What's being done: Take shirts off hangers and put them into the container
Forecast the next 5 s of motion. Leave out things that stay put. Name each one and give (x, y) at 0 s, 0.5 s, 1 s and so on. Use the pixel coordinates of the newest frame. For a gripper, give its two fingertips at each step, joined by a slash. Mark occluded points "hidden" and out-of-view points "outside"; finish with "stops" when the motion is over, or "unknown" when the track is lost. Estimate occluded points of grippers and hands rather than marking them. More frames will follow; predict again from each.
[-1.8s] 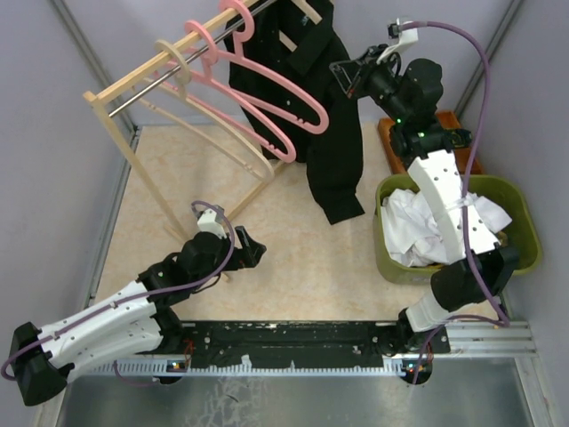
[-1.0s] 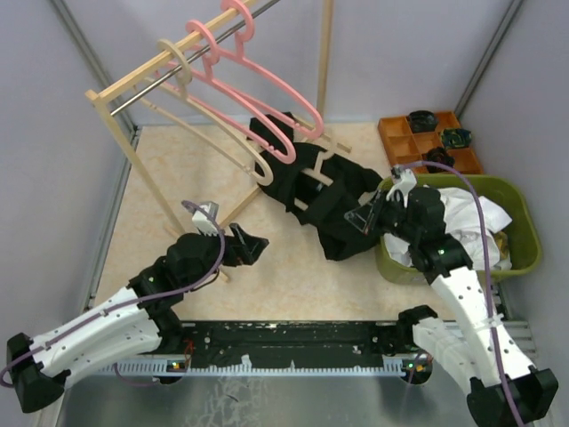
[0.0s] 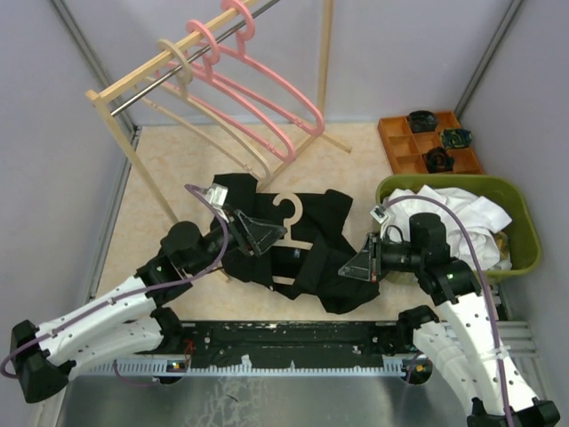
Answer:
black shirt: (298, 247) (295, 247) (292, 248) (289, 250) (287, 251) stops
beige hanger: (289, 251) (288, 255) (279, 254) (265, 250) (259, 249) (252, 246) (251, 245) (251, 244) (249, 246) (245, 250) (243, 249)
robot's left gripper: (275, 224)/(286, 229) (280, 235)/(294, 237) (285, 237)/(293, 240) (276, 235)/(278, 235) (263, 232)/(265, 232) (258, 230)/(261, 230) (255, 229)/(258, 230) (257, 230)/(259, 230) (258, 226)/(261, 226) (245, 231)/(248, 231) (237, 226)/(240, 225)
robot's right gripper: (339, 271)/(340, 270) (339, 273)/(339, 273) (339, 276)/(340, 276) (344, 264)/(360, 258) (361, 259)/(361, 259) (370, 243)/(370, 243) (341, 221)/(361, 220) (306, 249)/(325, 244) (348, 225)/(350, 225) (339, 238)/(341, 238) (331, 253)/(348, 251)

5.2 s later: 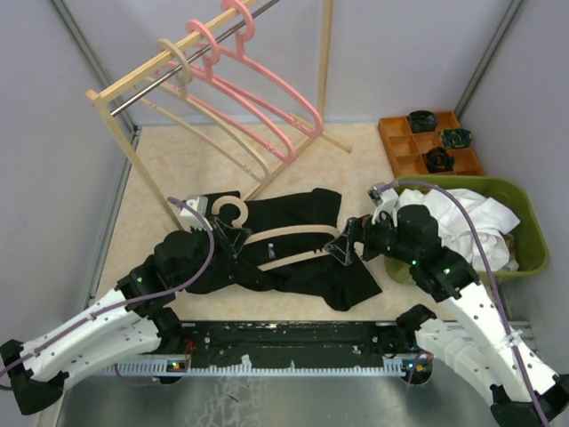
black shirt: (283, 249) (283, 249) (289, 247) (292, 242) stops
beige hanger: (244, 249) (243, 248) (291, 236) (363, 190) (358, 144) (321, 118) (299, 66) (281, 56) (282, 57) (284, 54) (281, 52)
robot's left gripper: (246, 229)/(249, 229) (250, 230)/(254, 231) (244, 233)/(261, 234) (243, 235)/(261, 235) (245, 237)/(263, 237) (244, 237)/(262, 237) (244, 237)/(263, 237) (248, 239)/(266, 239) (250, 239)/(269, 240) (251, 241)/(271, 242) (245, 239)/(266, 237)
robot's right gripper: (326, 245)/(350, 235) (324, 249)/(324, 249) (350, 252)/(350, 252) (403, 228)/(404, 228) (393, 188)/(393, 188) (354, 153)/(355, 153) (348, 109)/(348, 108) (330, 81)/(330, 81) (320, 96)/(342, 90) (348, 177)/(380, 179) (303, 253)/(331, 253)

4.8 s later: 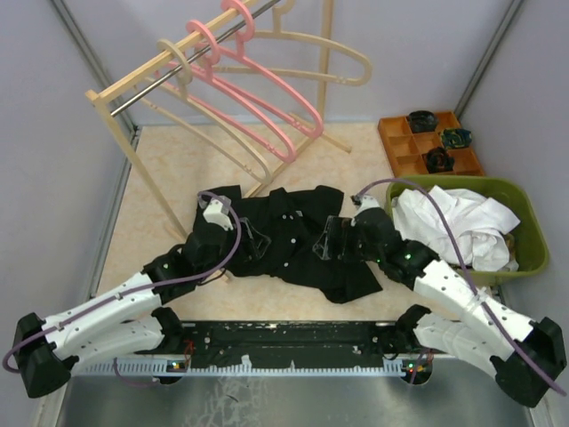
black shirt: (292, 242) (290, 238) (287, 230) (291, 239) (298, 248) (310, 252) (305, 256) (299, 254) (315, 257) (372, 235) (423, 217)
robot's left gripper: (248, 240)/(269, 239) (242, 237)/(262, 234) (237, 238)/(256, 235) (237, 239)/(257, 236) (237, 240)/(257, 237) (240, 241)/(260, 238) (238, 238)/(257, 234) (225, 242)/(245, 237) (228, 239)/(248, 233) (230, 238)/(250, 233) (238, 239)/(257, 235)
robot's right gripper: (315, 246)/(343, 247) (288, 237)/(317, 241) (278, 235)/(306, 231) (303, 250)/(303, 250) (328, 233)/(328, 233) (323, 238)/(326, 237) (268, 247)/(295, 243) (265, 268)/(290, 256) (305, 265)/(306, 265) (364, 220)/(365, 221) (438, 179)/(440, 180)

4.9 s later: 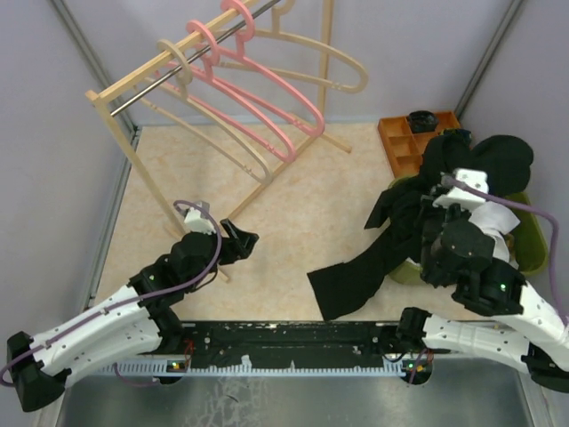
black shirt: (422, 217) (430, 220) (437, 224) (444, 227) (427, 244) (419, 240) (379, 237) (386, 228) (383, 233) (385, 231) (388, 231)
green plastic bin: (465, 230) (465, 230) (465, 230) (465, 230) (465, 230) (460, 229) (430, 228) (420, 227) stops
robot's right gripper: (436, 186)/(438, 187) (467, 171)/(468, 172) (498, 198)/(499, 199) (485, 194)/(487, 195) (439, 205)/(440, 206) (419, 228)/(420, 229) (360, 225)/(361, 226) (417, 204)/(418, 204) (387, 210)/(407, 220) (392, 189)/(424, 198) (329, 240)/(346, 233)

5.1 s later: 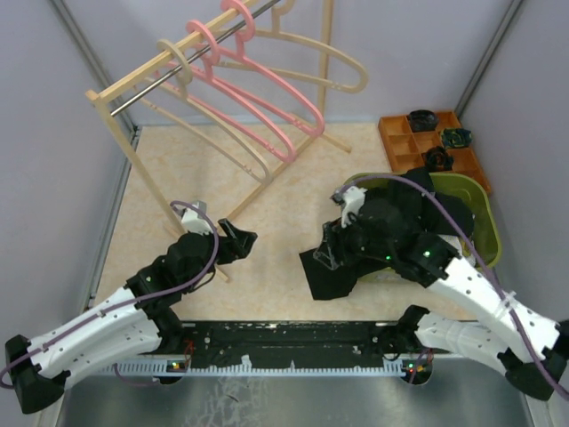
black shirt: (389, 230) (389, 230) (389, 230) (391, 224) (401, 221) (401, 219) (402, 216) stops
robot's left gripper: (234, 238)/(255, 234) (229, 237)/(249, 232) (229, 238)/(250, 233) (231, 239)/(251, 234) (235, 239)/(256, 234) (234, 237)/(254, 233) (233, 238)/(254, 234) (234, 239)/(255, 235) (236, 241)/(258, 238) (243, 245)/(267, 243) (236, 235)/(264, 232)
robot's right gripper: (315, 254)/(330, 245) (304, 277)/(315, 271) (306, 279)/(313, 276) (313, 254)/(313, 254) (398, 214)/(398, 214) (397, 226)/(397, 226) (383, 203)/(406, 209) (363, 212)/(376, 216) (361, 235)/(377, 242) (389, 188)/(422, 199) (402, 176)/(439, 182)

